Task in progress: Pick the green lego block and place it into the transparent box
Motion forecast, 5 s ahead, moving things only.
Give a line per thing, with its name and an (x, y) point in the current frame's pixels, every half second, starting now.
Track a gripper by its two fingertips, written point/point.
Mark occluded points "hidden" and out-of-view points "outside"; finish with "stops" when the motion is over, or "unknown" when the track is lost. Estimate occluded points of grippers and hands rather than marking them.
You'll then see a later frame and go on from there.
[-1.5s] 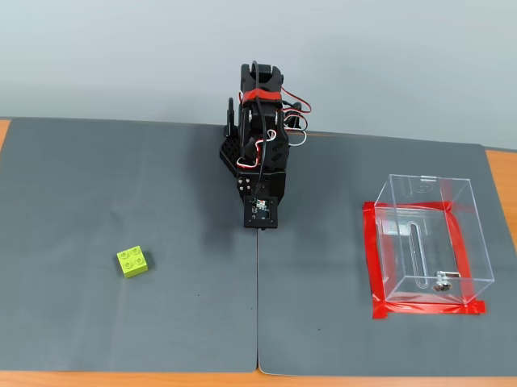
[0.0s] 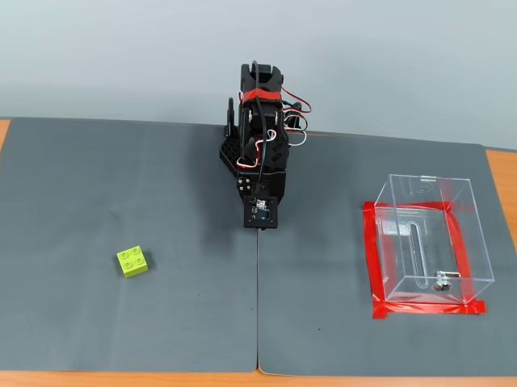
gripper: (258, 229)/(258, 229) (259, 233)/(259, 233) (257, 223)/(257, 223) (212, 224)/(212, 224) (150, 234)/(150, 234) (126, 247)/(126, 247) (129, 260)/(125, 256) (135, 265)/(118, 246) (134, 274)/(117, 255) (142, 277)/(125, 259) (143, 278)/(132, 265)

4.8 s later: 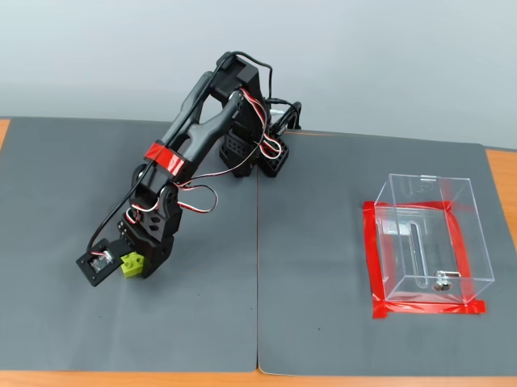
green lego block: (132, 262) (133, 267) (119, 256) (150, 231) (262, 239) (405, 210) (437, 206) (425, 231) (416, 247) stops
gripper: (144, 278)/(127, 260) (143, 278)/(134, 268) (130, 269)/(120, 259) (165, 244)/(151, 235) (264, 256)/(246, 255) (410, 208)/(400, 217) (447, 196)/(441, 207) (445, 204)/(439, 215) (450, 204)/(442, 220) (443, 209)/(443, 209) (363, 218)/(363, 218)

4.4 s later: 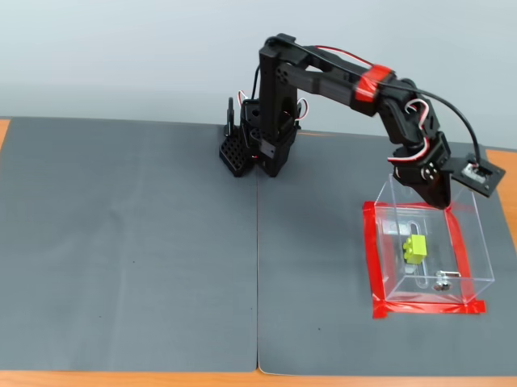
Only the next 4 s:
gripper: (446, 209)/(446, 209) (387, 215)/(387, 215) (277, 212)/(276, 212) (266, 209)/(266, 209) (262, 228)/(262, 228) (258, 243)/(258, 243) (257, 230)/(257, 230) stops

